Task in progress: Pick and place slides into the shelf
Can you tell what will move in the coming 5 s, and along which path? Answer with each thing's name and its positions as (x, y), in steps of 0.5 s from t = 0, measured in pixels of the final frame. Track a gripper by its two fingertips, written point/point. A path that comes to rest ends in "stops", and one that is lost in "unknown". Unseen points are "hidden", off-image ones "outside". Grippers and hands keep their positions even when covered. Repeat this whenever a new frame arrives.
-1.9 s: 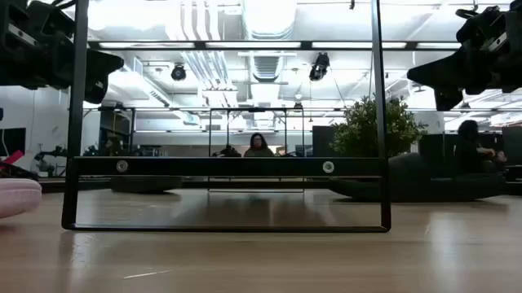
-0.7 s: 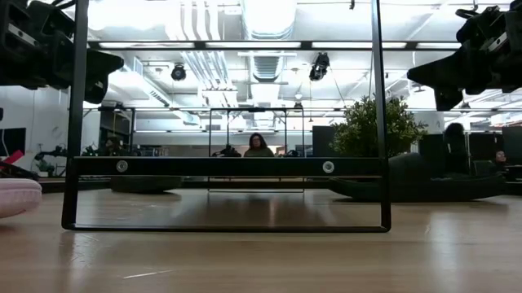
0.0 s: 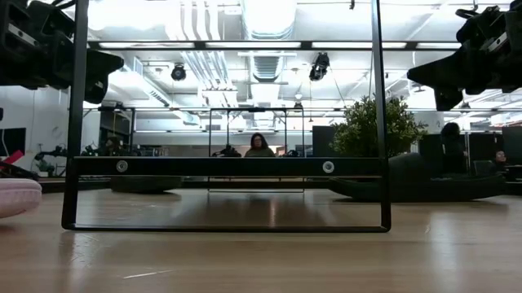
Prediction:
robot's left gripper: (115, 68)/(115, 68) (115, 68)/(115, 68) (115, 68)/(115, 68) (114, 64)/(114, 64) (120, 63)/(120, 63) (129, 59)/(129, 59) stops
robot's right gripper: (407, 77)/(407, 77) (407, 77)/(407, 77) (407, 76)/(407, 77) (406, 77)/(406, 77) (409, 58)/(408, 65) (417, 5)/(404, 39) (408, 59)/(417, 87) (398, 103)/(413, 129) (392, 133)/(410, 156) (378, 151)/(398, 171) (372, 159)/(393, 179)

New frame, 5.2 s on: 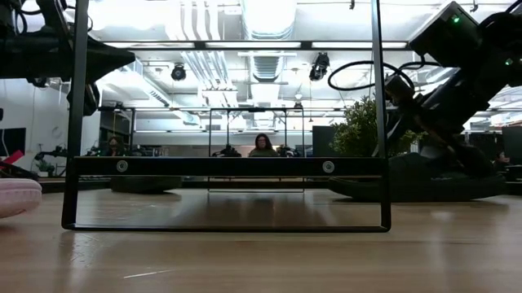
black slide sandal: (418, 181) (408, 162) (399, 143) (364, 123) (311, 103) (273, 103) (249, 116) (247, 126) (243, 134) (238, 139) (242, 141)
black metal shelf: (231, 134) (228, 134) (225, 134) (223, 134) (223, 134) (223, 134) (223, 134) (223, 134) (221, 134) stops
robot's left gripper: (130, 62)/(130, 62) (130, 62)/(130, 62) (130, 62)/(130, 62) (130, 62)/(130, 62) (130, 58)/(130, 58) (129, 50)/(129, 50) stops
robot's right gripper: (373, 159)/(392, 178) (383, 169)/(384, 170) (357, 131)/(358, 131) (347, 101)/(348, 101) (296, 80)/(296, 80) (237, 81)/(238, 82) (230, 101)/(230, 101) (229, 110)/(229, 110) (229, 125)/(229, 125) (222, 124)/(223, 124) (225, 126)/(225, 127)

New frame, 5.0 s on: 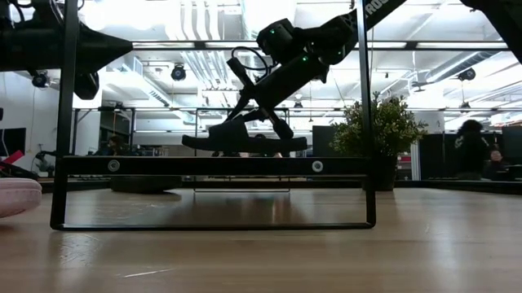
black slide sandal: (241, 140) (245, 150) (241, 146) (241, 146) (239, 152) stops
robot's right gripper: (225, 126)/(225, 126) (228, 137)/(228, 138) (223, 131)/(224, 131) (224, 131)/(224, 131) (220, 139)/(221, 139) (220, 138)/(222, 141) (219, 136)/(232, 150) (221, 133)/(237, 150) (236, 117)/(254, 132) (241, 69)/(257, 87) outside/(268, 1)

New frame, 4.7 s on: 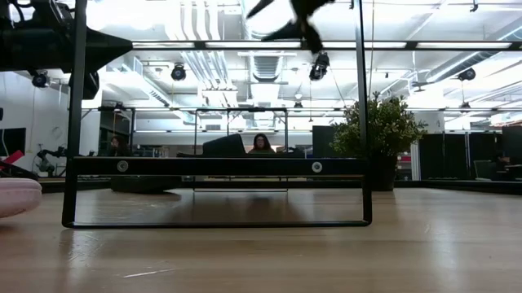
robot's left gripper: (129, 49)/(129, 49) (129, 48)/(129, 48) (129, 48)/(129, 48) (129, 49)/(129, 49) (130, 52)/(130, 52) (131, 67)/(131, 65) outside outside (199, 26)/(201, 8) (178, 53)/(182, 42) (171, 73)/(178, 65)
robot's right gripper: (249, 18)/(261, 39) outside outside outside (380, 20)/(380, 20) (379, 15)/(379, 16) stops

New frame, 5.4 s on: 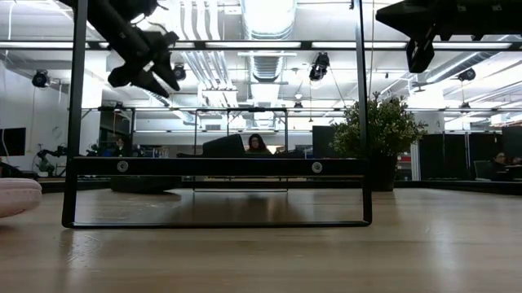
robot's left gripper: (166, 93)/(174, 87) (151, 113)/(161, 111) (147, 122)/(156, 122) (140, 126)/(148, 123) (123, 149)/(132, 148) (128, 156)/(136, 154) (128, 161)/(136, 158) (126, 166)/(133, 163) (127, 167)/(134, 163) (134, 160)/(142, 154) (127, 165)/(136, 159)

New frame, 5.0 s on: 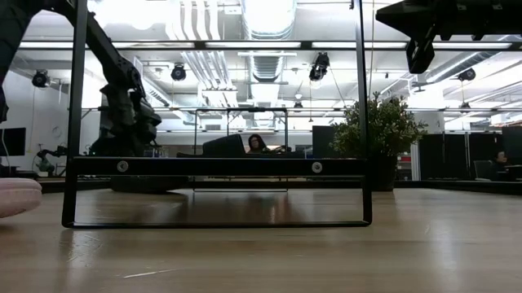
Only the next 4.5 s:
black slide sandal: (148, 178) (148, 178) (149, 178) (151, 178) (154, 178) (156, 178) (156, 178) (154, 177) (150, 174) (143, 169)
robot's left gripper: (127, 165)/(136, 159) (131, 166)/(140, 160) (131, 167)/(139, 161) (130, 169)/(139, 161) (137, 165)/(145, 156) (136, 172)/(144, 162) (137, 170)/(137, 170) (132, 169)/(132, 169) (130, 159)/(130, 159) (128, 149)/(128, 149)

